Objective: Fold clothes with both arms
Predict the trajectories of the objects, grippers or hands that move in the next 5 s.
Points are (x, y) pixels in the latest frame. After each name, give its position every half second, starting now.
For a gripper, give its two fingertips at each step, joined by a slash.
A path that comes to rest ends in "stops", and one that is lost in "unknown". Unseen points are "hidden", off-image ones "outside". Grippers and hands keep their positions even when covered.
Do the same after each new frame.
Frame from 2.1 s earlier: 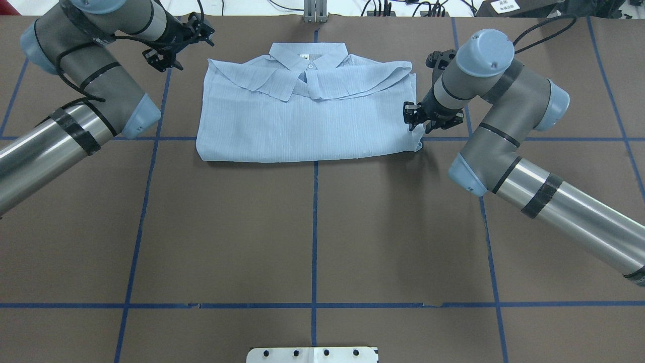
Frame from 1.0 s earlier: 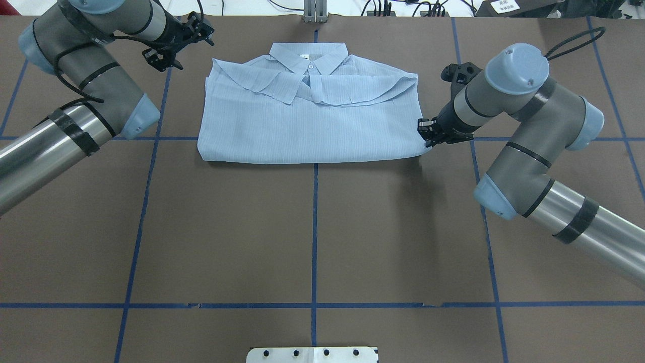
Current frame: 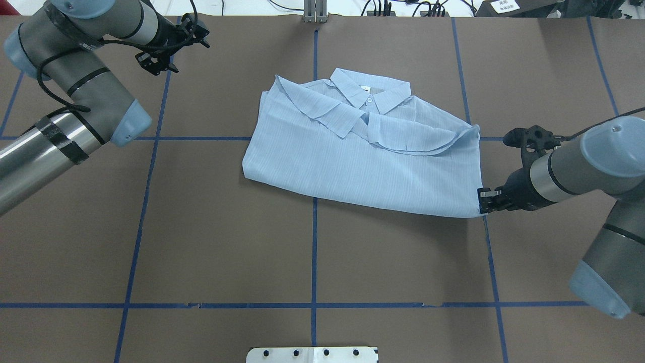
light blue shirt: (362, 150) (397, 203) (412, 236) (414, 240) (414, 240) (414, 240) (414, 240) (414, 240) (402, 235) (377, 225) (350, 204)
robot's left gripper: (177, 68)/(206, 46) (177, 70)/(205, 48) (175, 73)/(204, 50) (204, 97)/(234, 77) (247, 160)/(281, 140) (274, 195)/(303, 179) (275, 198)/(299, 185) (280, 202)/(298, 192) (284, 193)/(284, 193) (261, 151)/(261, 151) (266, 102)/(266, 102)
robot's right gripper: (480, 209)/(480, 209) (489, 311)/(489, 310) outside (444, 335)/(463, 329) (426, 250)/(464, 246) (427, 226)/(465, 223) (423, 221)/(462, 219) (424, 220)/(462, 218) (425, 218)/(463, 216) (427, 216)/(465, 214) (429, 210)/(467, 209)

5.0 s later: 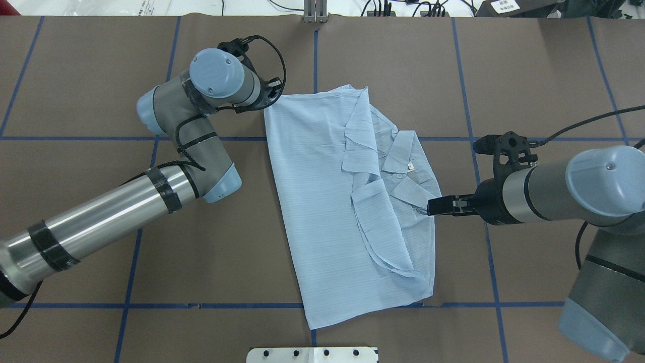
light blue shirt: (350, 204) (344, 187) stops
robot's left gripper: (266, 102)/(266, 102) (276, 73)/(277, 73) (273, 71)/(277, 69) (250, 69)/(276, 55) (213, 80)/(247, 66) (201, 88)/(235, 74) (200, 91)/(234, 77) (202, 97)/(236, 84) (206, 104)/(240, 91) (209, 109)/(243, 97) (214, 113)/(248, 100)
robot's right gripper: (429, 210)/(467, 209) (431, 206)/(469, 205) (431, 204)/(469, 204) (422, 199)/(460, 198) (393, 224)/(430, 219) (348, 248)/(385, 238) (344, 253)/(380, 240) (350, 256)/(385, 242) (356, 257)/(390, 242) (367, 254)/(401, 240) (397, 253)/(432, 239)

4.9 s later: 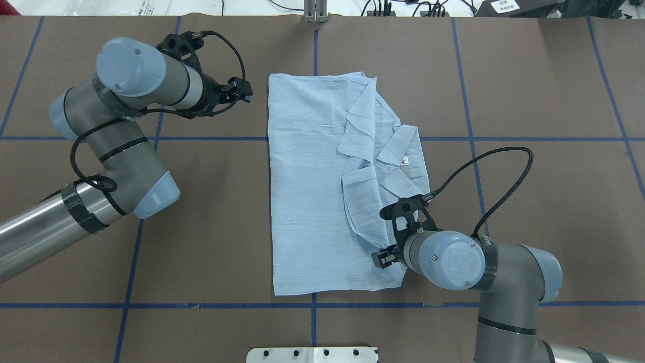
robot's left gripper: (213, 112)/(246, 99) (218, 115)/(251, 102) (219, 114)/(253, 101) (218, 115)/(252, 102) (219, 115)/(252, 103) (223, 113)/(255, 100) (227, 118)/(260, 105) (230, 123)/(262, 111) (232, 122)/(264, 109) (229, 147)/(264, 134) (256, 232)/(292, 216)
robot's right gripper: (384, 252)/(418, 238) (436, 257)/(473, 244) (416, 243)/(453, 230) (379, 217)/(414, 204) (376, 221)/(411, 207) (382, 221)/(416, 207) (422, 200)/(456, 185) (456, 175)/(492, 159) (425, 158)/(462, 143) (412, 171)/(449, 161) (411, 199)/(450, 195)

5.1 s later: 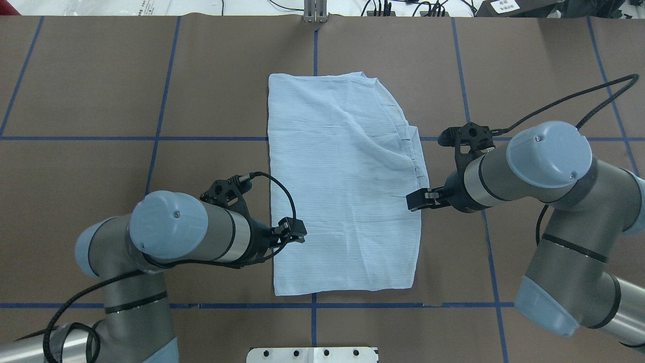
robot's left gripper: (263, 254)/(299, 237) (269, 299)/(303, 284) (271, 301)/(297, 290) (273, 301)/(295, 291) (276, 299)/(295, 291) (274, 291)/(292, 283) (273, 290)/(291, 281) (275, 289)/(290, 283) (283, 285)/(285, 284) (285, 277)/(285, 276) (284, 275)/(285, 274)
robot's right gripper: (412, 206)/(451, 203) (411, 217)/(450, 215) (410, 218)/(449, 216) (410, 218)/(450, 215) (411, 218)/(451, 216) (412, 218)/(451, 216) (414, 219)/(453, 217) (415, 219)/(454, 217) (415, 219)/(454, 217) (399, 229)/(439, 232) (378, 258)/(416, 274)

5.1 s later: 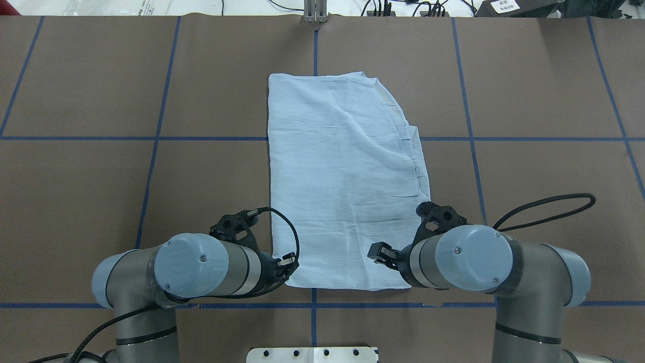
robot's left gripper: (284, 275)/(284, 274) (283, 274)/(283, 274) (283, 275)/(284, 274) (283, 275)/(284, 274) (283, 275)/(284, 274) (283, 275)/(284, 274) (283, 274)/(283, 274) (282, 274)/(283, 274) (283, 274)/(283, 274) (284, 270)/(285, 270) (275, 285)/(276, 284)
robot's right gripper: (377, 261)/(414, 281) (368, 267)/(402, 291) (372, 270)/(405, 294) (373, 275)/(406, 298) (373, 279)/(407, 303) (378, 283)/(400, 298) (380, 285)/(395, 296) (386, 286)/(386, 286) (381, 280)/(381, 280) (375, 277)/(375, 277) (373, 292)/(373, 292)

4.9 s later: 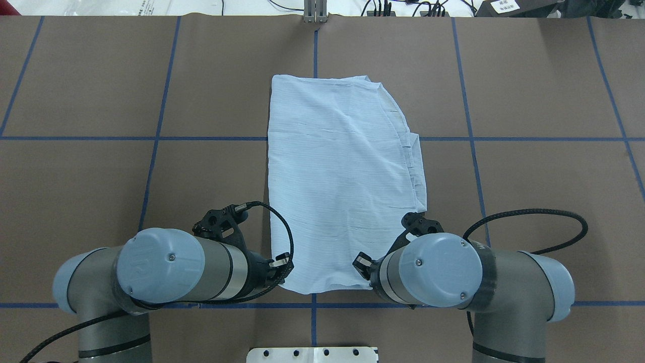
light blue shirt: (342, 186) (337, 225) (336, 236) (337, 222) (337, 213) (340, 198) (340, 193) stops
robot's left gripper: (280, 277)/(280, 277) (264, 306)/(265, 306) (253, 324)/(254, 324) (266, 275)/(266, 274) (279, 206)/(279, 206) (281, 154)/(282, 154) (281, 138)/(281, 138) (288, 134)/(288, 134) (277, 128)/(290, 117) (240, 116)/(267, 90) (184, 104)/(215, 83)
robot's right gripper: (374, 283)/(374, 283) (366, 331)/(366, 331) (365, 343)/(366, 343) (371, 274)/(371, 274) (369, 212)/(369, 212) (369, 160)/(369, 160) (362, 140)/(362, 140) (365, 141)/(365, 141) (364, 137)/(366, 138) (359, 120)/(383, 135) (376, 101)/(410, 116)

